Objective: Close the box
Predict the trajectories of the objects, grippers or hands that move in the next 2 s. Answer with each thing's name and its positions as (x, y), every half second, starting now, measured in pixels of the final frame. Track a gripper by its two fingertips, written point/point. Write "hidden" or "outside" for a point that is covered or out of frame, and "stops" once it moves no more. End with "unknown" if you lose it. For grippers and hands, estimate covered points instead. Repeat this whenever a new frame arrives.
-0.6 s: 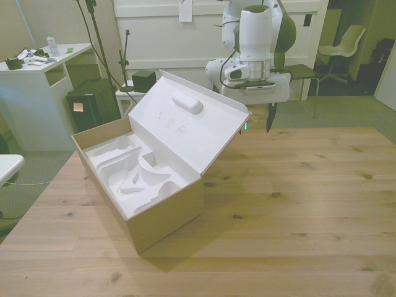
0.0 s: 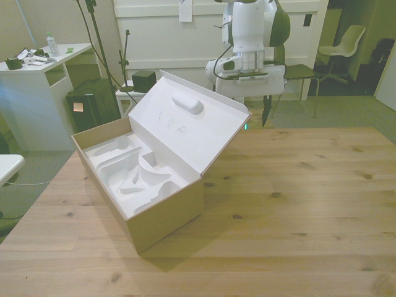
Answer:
brown cardboard box with hinged lid: (158, 162) (158, 162) (148, 158) (145, 168) (142, 177)
robot gripper: (235, 129)/(263, 127) (212, 103)/(243, 101) (147, 88)/(176, 84) (162, 99)/(193, 95) (178, 109)/(210, 106)

